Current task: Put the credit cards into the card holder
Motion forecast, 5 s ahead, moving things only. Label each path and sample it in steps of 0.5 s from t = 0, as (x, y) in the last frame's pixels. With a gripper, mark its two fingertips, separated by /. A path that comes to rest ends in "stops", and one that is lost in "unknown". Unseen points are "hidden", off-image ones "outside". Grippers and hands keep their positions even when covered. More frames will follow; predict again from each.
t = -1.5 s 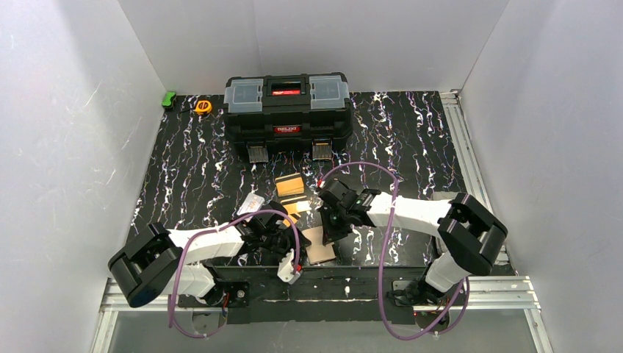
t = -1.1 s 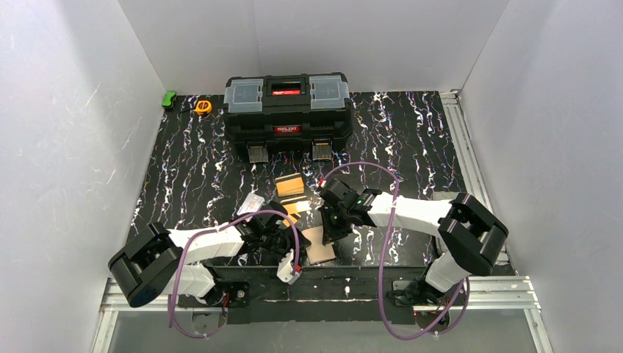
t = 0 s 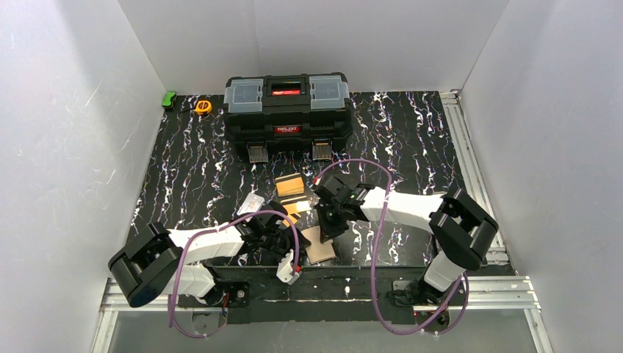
left gripper: (307, 254)/(310, 242) (307, 254)/(310, 242) (307, 254)/(310, 242) (307, 254)/(310, 242) (307, 254)/(310, 243) (307, 251)/(309, 242) (308, 247)/(309, 240) (308, 244)/(310, 237) stops

